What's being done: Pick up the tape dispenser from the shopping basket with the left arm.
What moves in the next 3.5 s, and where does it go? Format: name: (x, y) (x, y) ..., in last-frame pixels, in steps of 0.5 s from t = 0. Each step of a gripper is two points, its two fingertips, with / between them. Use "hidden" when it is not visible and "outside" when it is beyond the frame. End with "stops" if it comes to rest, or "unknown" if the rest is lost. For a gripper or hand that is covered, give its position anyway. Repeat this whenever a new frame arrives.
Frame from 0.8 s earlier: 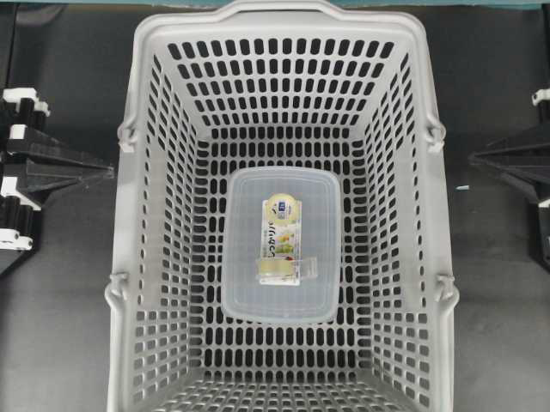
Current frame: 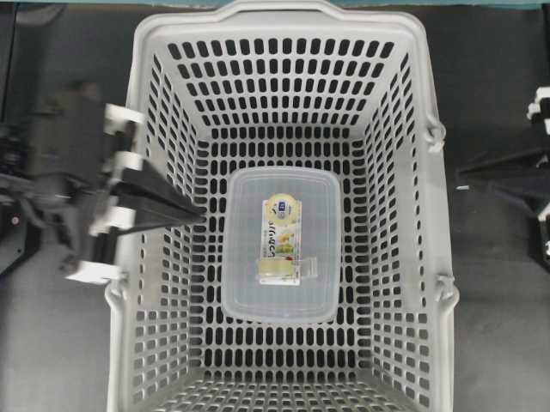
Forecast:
clear tape dispenser with yellowish roll: (286, 269) (286, 269) (286, 269) (286, 269) (294, 254) (302, 236) stops
left gripper: (205, 212)/(205, 218) (248, 227)/(246, 231) (265, 230)/(266, 275) (276, 240)/(278, 291) (284, 239)/(284, 269) (289, 226)/(289, 245) stops
right gripper: (456, 170)/(458, 177) (455, 151)/(462, 203) (458, 150)/(467, 202) (460, 151)/(469, 202) (464, 151)/(472, 202) (467, 149)/(475, 201) stops

